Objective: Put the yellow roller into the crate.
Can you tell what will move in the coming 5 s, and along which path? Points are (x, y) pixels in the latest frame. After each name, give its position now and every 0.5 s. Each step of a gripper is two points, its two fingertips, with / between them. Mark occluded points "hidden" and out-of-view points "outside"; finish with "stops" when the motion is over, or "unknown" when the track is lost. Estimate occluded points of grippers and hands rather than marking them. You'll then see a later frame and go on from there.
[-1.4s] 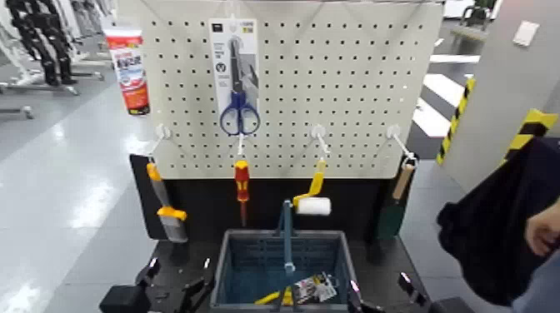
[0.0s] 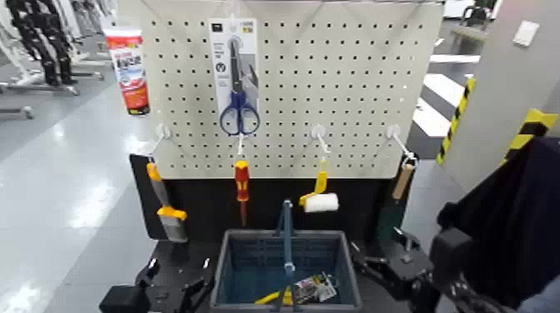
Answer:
right gripper: (352, 243)/(395, 229) (345, 226)/(383, 207) (337, 209)/(371, 187) (322, 202)/(354, 180) (310, 199)/(337, 176) (306, 190)/(328, 175) (310, 184)/(322, 180) stops

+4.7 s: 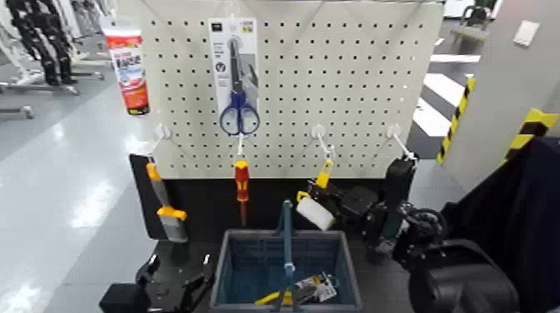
yellow paint roller: (318, 198) (321, 197) (329, 207) (327, 234) (310, 262) (304, 289) (301, 295) stops
right gripper: (310, 183)/(320, 184) (313, 179)/(323, 181) (322, 187)/(331, 190) (321, 213)/(331, 216) (305, 239)/(317, 239) (295, 245)/(317, 238) (301, 245)/(329, 232) (317, 240)/(347, 222) (332, 249)/(370, 235) (347, 258)/(394, 248) (356, 263)/(408, 255)

